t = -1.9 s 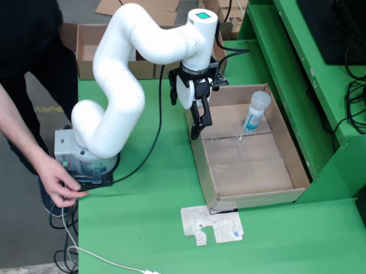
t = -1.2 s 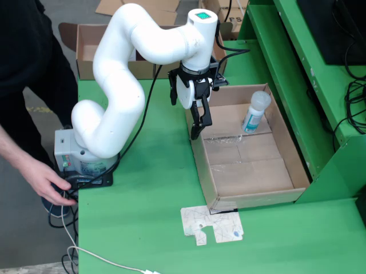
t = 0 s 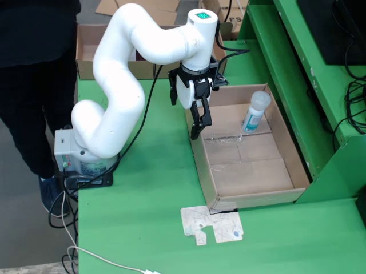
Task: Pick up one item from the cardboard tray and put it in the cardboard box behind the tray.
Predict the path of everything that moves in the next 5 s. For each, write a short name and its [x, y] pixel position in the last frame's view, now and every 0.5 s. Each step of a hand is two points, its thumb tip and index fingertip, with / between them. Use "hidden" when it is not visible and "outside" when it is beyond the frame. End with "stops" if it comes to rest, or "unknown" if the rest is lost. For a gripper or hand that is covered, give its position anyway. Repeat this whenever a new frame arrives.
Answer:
black smartphone: hidden [85, 17] [87, 53] hidden [141, 127] stops
black cable: [119, 159] [119, 159] [119, 159] [116, 157] [110, 159] [119, 170] [124, 180] [119, 179] [114, 171] [130, 201] [114, 188]
white cable: [73, 247] [73, 247] [73, 247] [73, 247] [72, 247] [72, 247] [71, 247] [72, 241] [84, 212] [96, 197] [91, 200]
white adapter: [156, 273] [156, 273] [156, 273] [156, 273] [156, 273] [156, 273] [156, 273] [158, 272] [166, 270] stops
hand on the left: outside [59, 4]/[72, 19] [26, 38]/[33, 57] [18, 51]/[22, 70] outside outside [46, 223]/[51, 228] [25, 205]/[30, 214] [22, 182]/[29, 187] [3, 169]/[7, 179] [4, 194]/[8, 205]
hand on the right: outside [69, 8]/[103, 21] [77, 51]/[102, 56] [104, 95]/[122, 103] [119, 124]/[141, 123] [69, 161]/[83, 164] [31, 193]/[39, 202] [33, 194]/[39, 207] [5, 155]/[11, 163] [15, 169]/[21, 175] [11, 126]/[19, 125]

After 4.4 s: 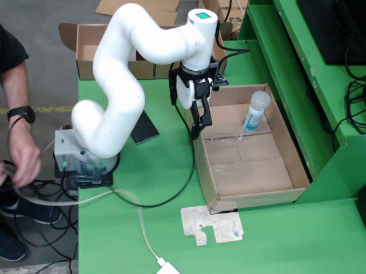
black cable: [133, 204] [117, 191] [101, 178] [86, 164] [86, 173] [90, 179] [92, 179] [93, 178] [94, 179] [91, 174] [91, 169]
white cable: [97, 197] [92, 200] [87, 202] [81, 205] [92, 203] [88, 231] [82, 237] [78, 235] stops
hand on the left: [3, 164]/[6, 174] [3, 189]/[8, 200] [4, 214]/[9, 225] [5, 239]/[10, 251] [63, 243]/[67, 264] [83, 241]/[91, 257] [85, 250]/[91, 263] [84, 254]/[88, 267] [79, 232]/[85, 247] [79, 241]/[84, 255] [86, 254]/[92, 266]
hand on the right: [16, 178]/[22, 185] [12, 135]/[19, 135] [8, 91]/[16, 85] [5, 48]/[14, 35] [2, 58]/[7, 60] outside outside [21, 128]/[29, 134] [22, 130]/[30, 141] [29, 122]/[29, 133] [41, 122]/[35, 132]

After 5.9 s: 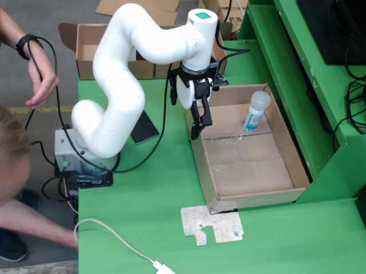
black cable: [86, 163] [87, 164] [87, 165] [87, 165] [85, 164] [82, 165] [83, 167] [87, 167] [92, 166] [95, 166] [97, 166]
white cable: [83, 221] [84, 227] [84, 232] [81, 231] [78, 230] stops
hand on the left: [87, 237]/[94, 251] [86, 235]/[93, 250] [88, 236]/[95, 251] [76, 251]/[76, 263] [41, 201]/[51, 214] [20, 187]/[30, 199] [10, 182]/[16, 192] [7, 189]/[13, 198] [7, 208]/[15, 214] [6, 225]/[12, 230] [12, 210]/[21, 215]
hand on the right: [35, 96]/[27, 103] [40, 97]/[31, 104] [36, 102]/[32, 109] [28, 101]/[35, 111] [5, 118]/[9, 129] [1, 125]/[4, 136] outside outside outside outside outside

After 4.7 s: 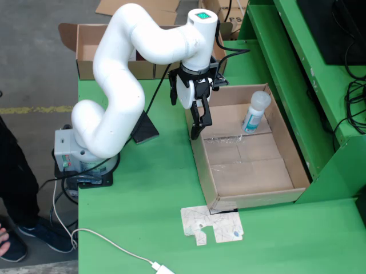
black cable: [95, 166] [98, 167] [109, 170] [110, 169] [108, 168] [106, 167] stops
hand on the left: [5, 230]/[9, 236] [17, 197]/[29, 201] [49, 212]/[57, 229] outside [54, 269]/[49, 273] outside outside outside outside outside outside
hand on the right: outside outside outside [8, 140]/[13, 143] [16, 173]/[28, 171] outside outside outside outside outside [130, 123]/[160, 122]

